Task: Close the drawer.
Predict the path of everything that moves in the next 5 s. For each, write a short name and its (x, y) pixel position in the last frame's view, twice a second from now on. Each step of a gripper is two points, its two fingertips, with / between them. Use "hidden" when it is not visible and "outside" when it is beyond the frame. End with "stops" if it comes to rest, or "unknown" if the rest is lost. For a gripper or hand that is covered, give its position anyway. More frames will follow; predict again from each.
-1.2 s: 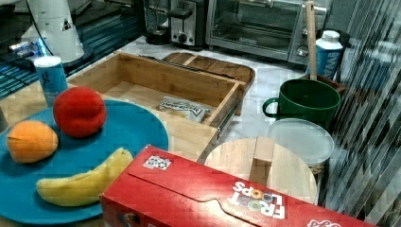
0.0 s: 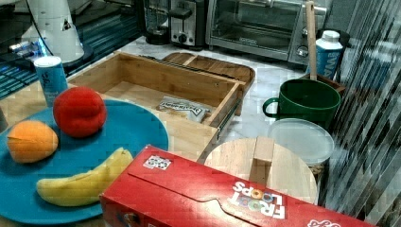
wooden drawer with black handle: (159, 98) (159, 98) (159, 98) (159, 98) (159, 98) (157, 100) (145, 111) (132, 125) hidden hidden hidden
black robot gripper: outside outside outside outside (185, 68)/(189, 67) (185, 70)/(189, 69) (179, 79)/(182, 78) (170, 89)/(173, 88) (157, 100)/(160, 98) (146, 108)/(149, 107) (147, 109)/(151, 108)

